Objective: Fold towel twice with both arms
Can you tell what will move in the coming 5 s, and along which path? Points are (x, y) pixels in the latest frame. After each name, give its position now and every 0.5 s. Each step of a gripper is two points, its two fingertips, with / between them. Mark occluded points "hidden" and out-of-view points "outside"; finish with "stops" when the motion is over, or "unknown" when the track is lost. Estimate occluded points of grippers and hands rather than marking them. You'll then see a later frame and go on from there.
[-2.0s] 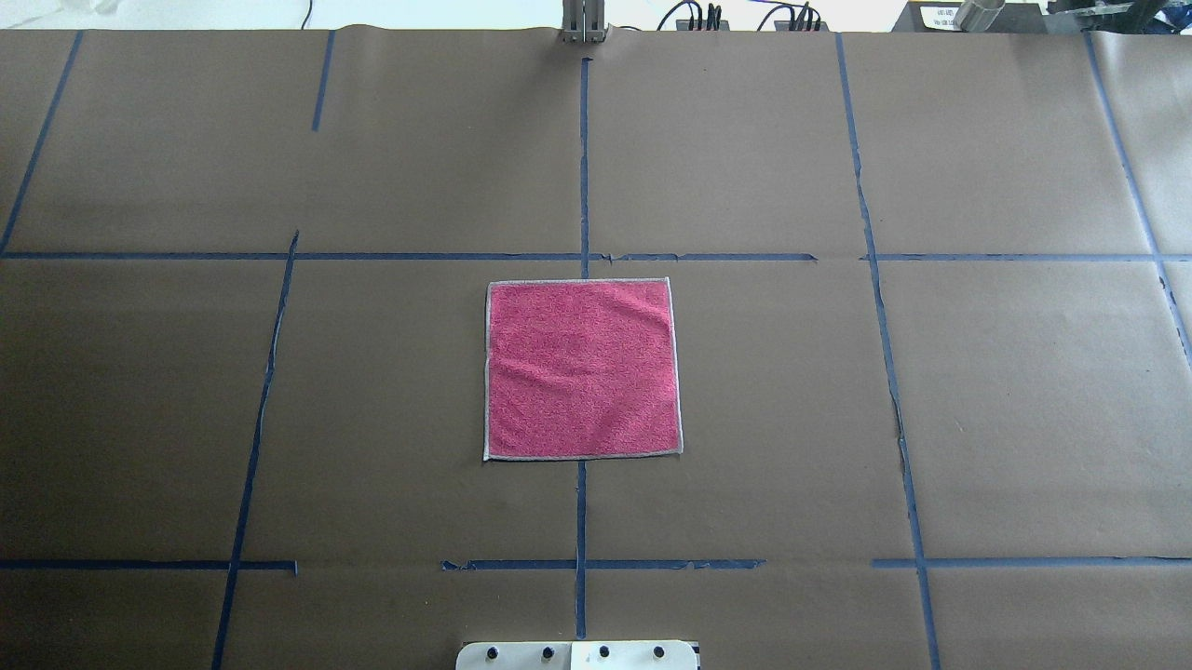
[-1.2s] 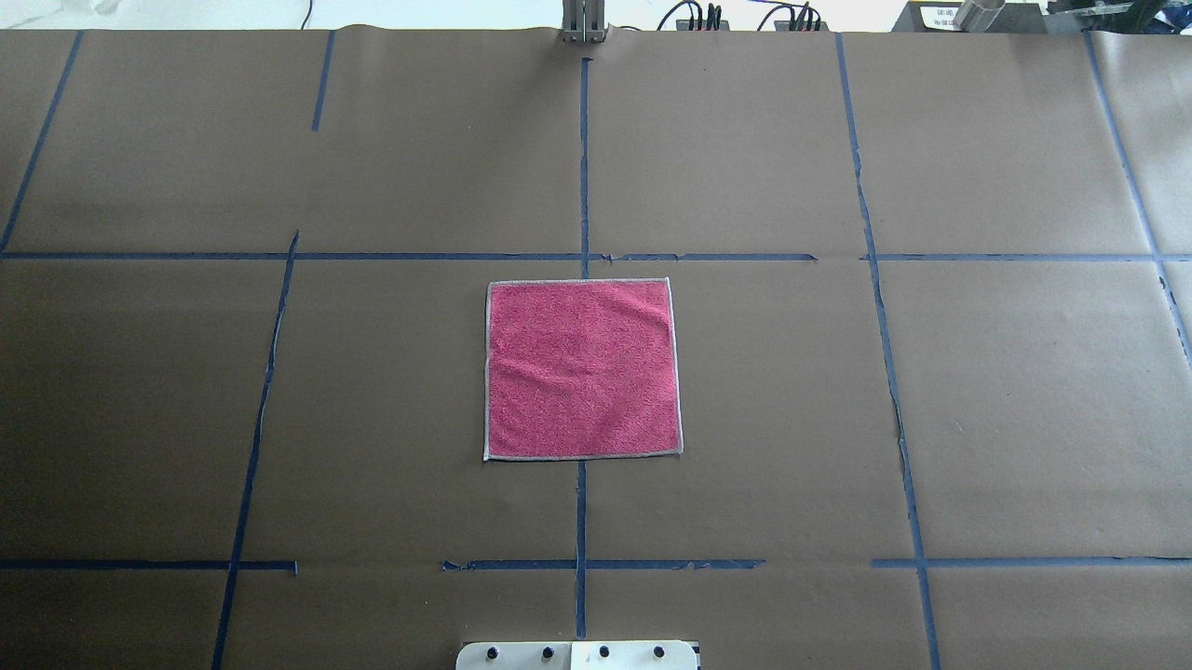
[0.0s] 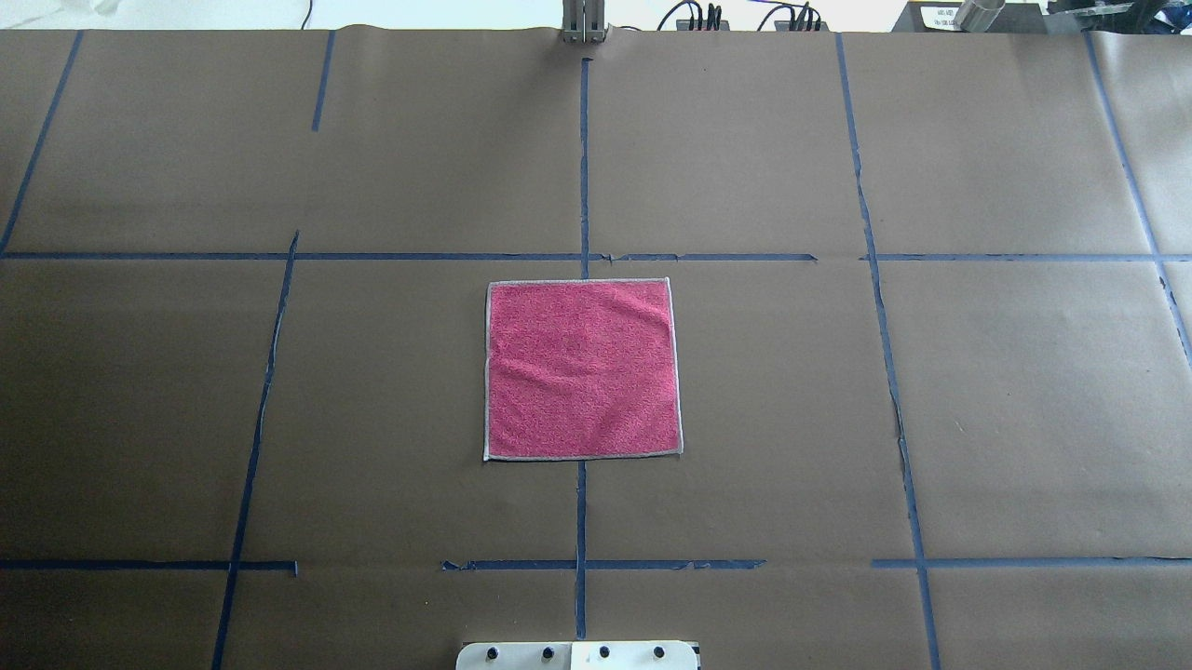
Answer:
robot's left gripper: outside (45, 231)/(112, 249) (241, 303)/(312, 302) (386, 408)/(453, 400) (451, 459)/(498, 449) (463, 459)/(501, 451) stops
robot's right gripper: outside (1043, 246)/(1113, 245) (843, 290)/(918, 301) (711, 356)/(784, 371) (661, 386)/(734, 403) (656, 391)/(729, 408) (656, 409)/(728, 424) (655, 432)/(724, 444) (661, 436)/(722, 446) stops

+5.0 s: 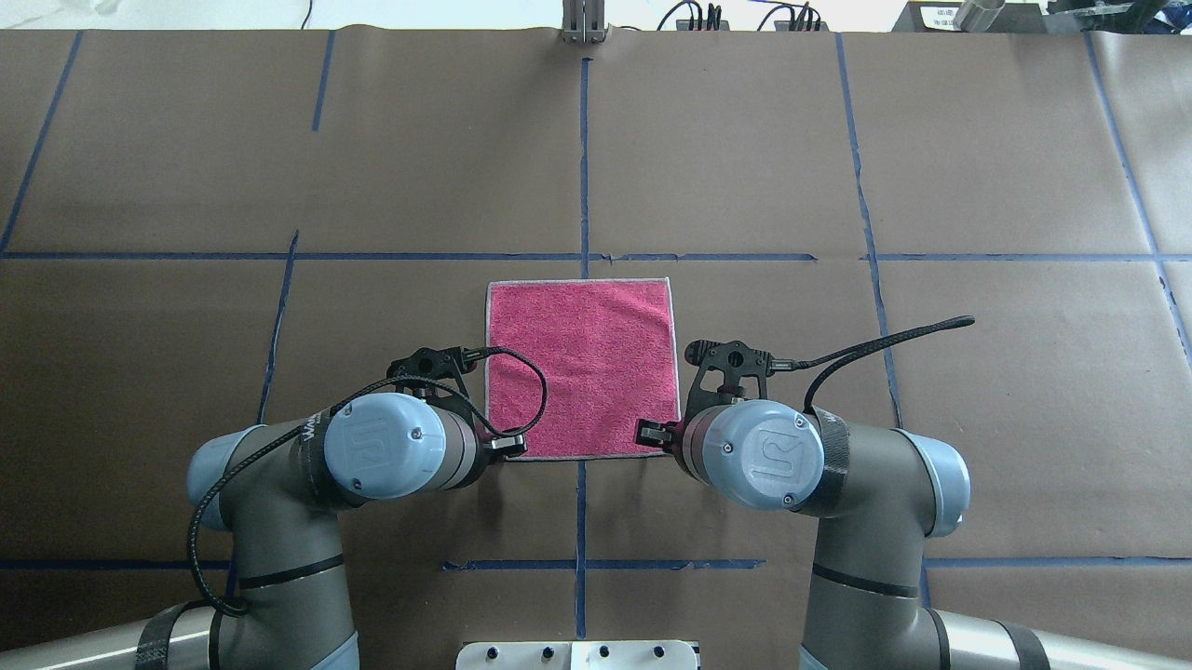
robot's left gripper: (464, 455)/(496, 447) (473, 451)/(502, 445) (477, 450)/(497, 446) (487, 447)/(487, 446) (487, 436)/(488, 436) (487, 435)/(488, 434) (486, 435)/(487, 435) (486, 435)/(487, 434) (485, 431)/(486, 431) stops
robot's right gripper: (656, 435)/(714, 446) (656, 435)/(714, 446) (656, 435)/(714, 446) (654, 435)/(713, 446) (639, 439)/(688, 453) (642, 440)/(683, 454) (651, 440)/(688, 452) (654, 440)/(693, 453) (663, 441)/(675, 445) (670, 433)/(670, 434) (681, 431)/(682, 431)

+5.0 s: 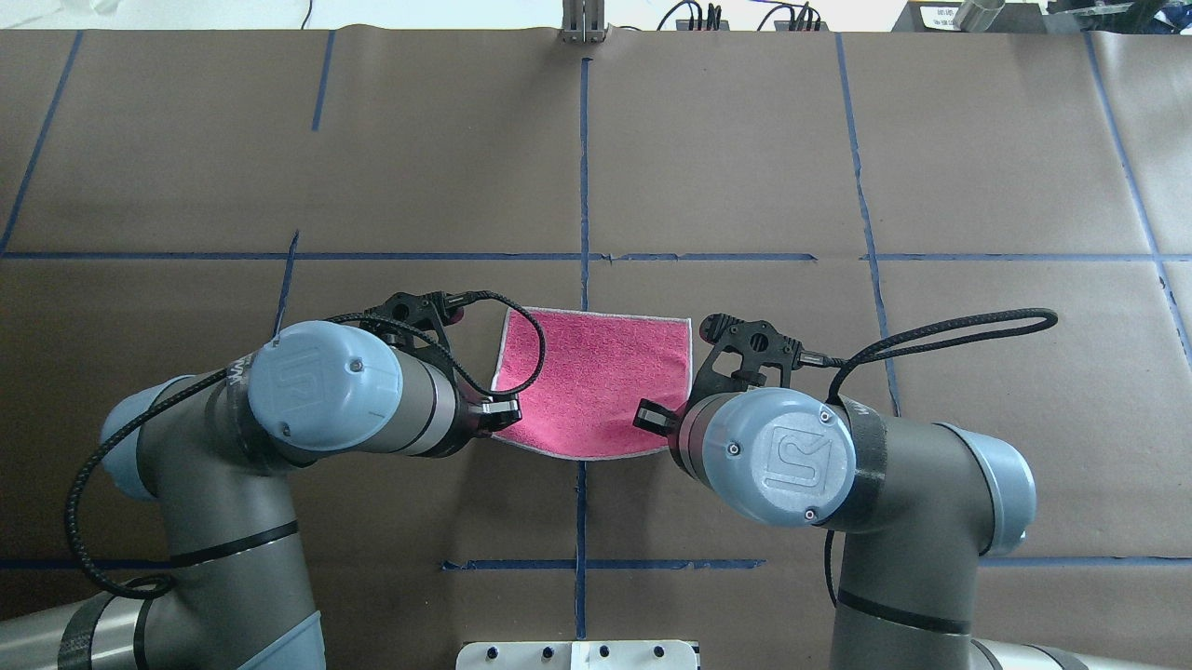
pink and grey towel: (592, 381) (592, 384) (592, 374) (592, 366) (592, 363) stops
robot's left gripper: (481, 423)/(482, 423) (492, 408)/(492, 408) (512, 365)/(513, 365) (510, 338)/(511, 338) (513, 327)/(513, 327) (496, 295)/(512, 292) (459, 279)/(523, 271) (445, 328)/(515, 324) (471, 371)/(517, 362) stops
robot's right gripper: (682, 432)/(683, 432) (685, 438)/(686, 438) (691, 411)/(692, 411) (683, 375)/(684, 376) (679, 349)/(680, 349) (673, 313)/(698, 321) (669, 263)/(734, 276) (729, 240)/(802, 246) (767, 237)/(840, 238) stops

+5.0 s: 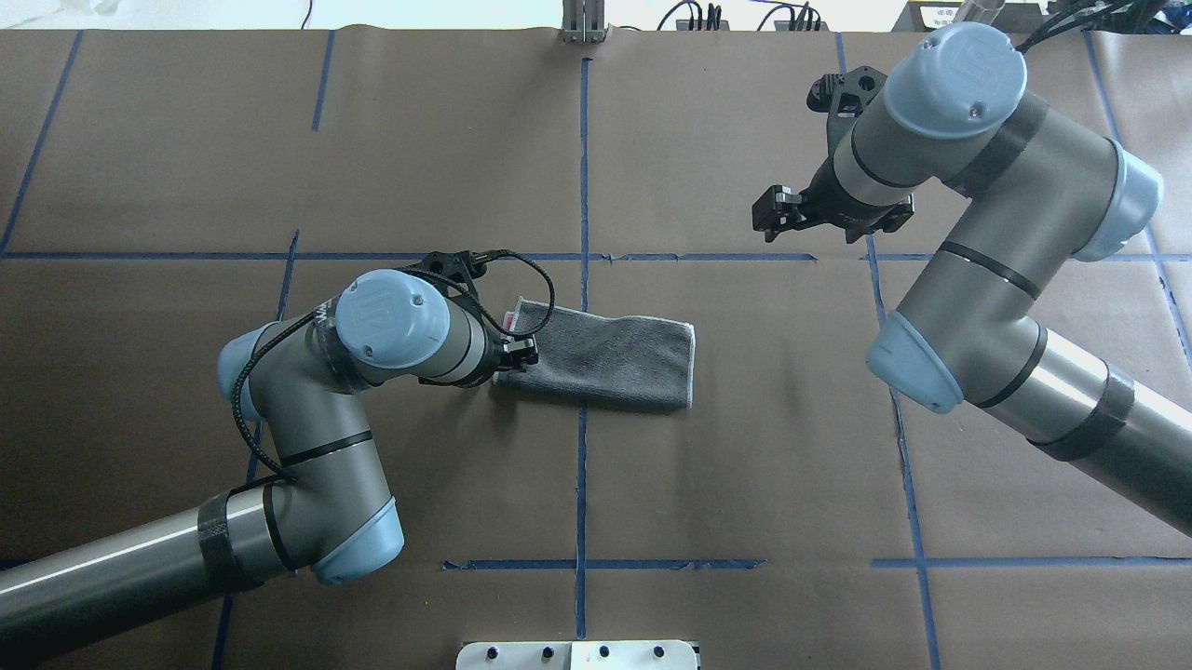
pink and grey towel: (596, 356) (597, 356) (598, 356) (597, 356) (588, 354) (576, 356) (565, 360) (585, 362) (598, 361) stops
robot's left gripper: (476, 370)/(517, 360) (480, 370)/(519, 360) (496, 371)/(508, 368) (502, 370)/(502, 370) (475, 349)/(476, 349) (452, 349)/(453, 349) (544, 358)/(545, 358) (616, 353)/(617, 353) (631, 356)/(640, 353) (619, 361)/(679, 351) (508, 342)/(587, 344)
robot's right gripper: (769, 236)/(842, 237) (768, 237)/(842, 238) (769, 237)/(842, 238) (769, 237)/(843, 238) (769, 237)/(843, 238) (768, 236)/(842, 237) (774, 239)/(849, 241) (778, 240)/(853, 242) (779, 240)/(854, 241) (781, 236)/(856, 238) (823, 238)/(898, 238)

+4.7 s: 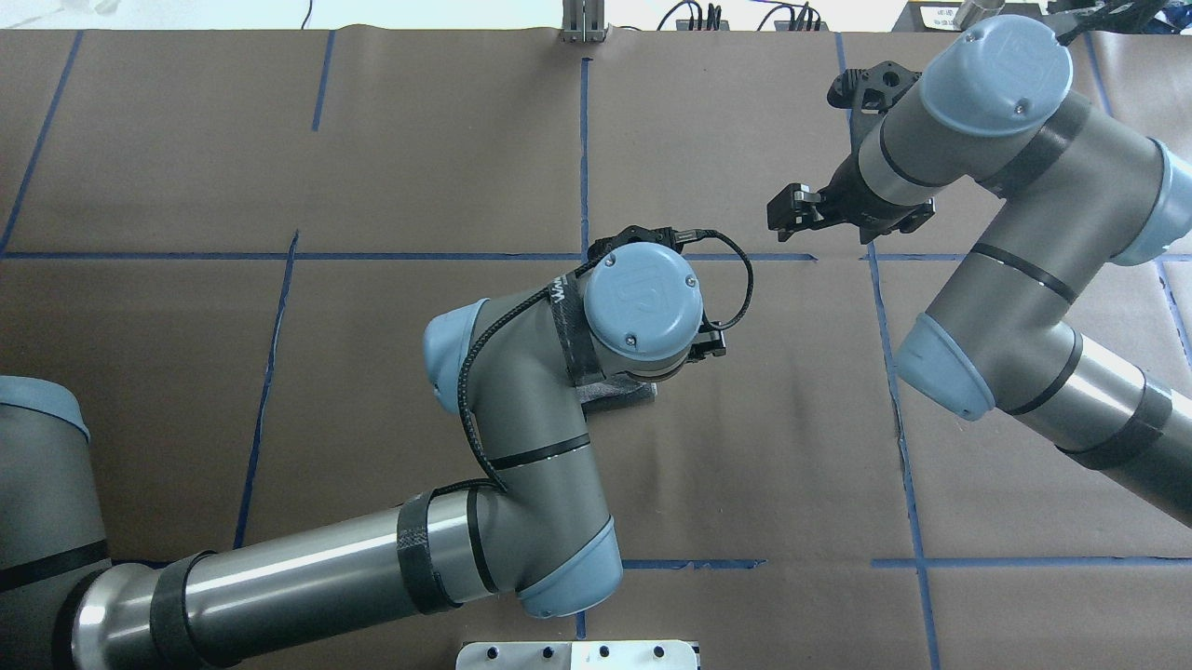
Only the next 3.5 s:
robot's left gripper: (596, 359)/(671, 350) (419, 321)/(498, 333) (180, 251)/(250, 282) outside outside outside outside outside
robot's right gripper: (786, 234)/(861, 236) (876, 243)/(951, 238) (1104, 258)/(1176, 237) outside outside outside outside outside

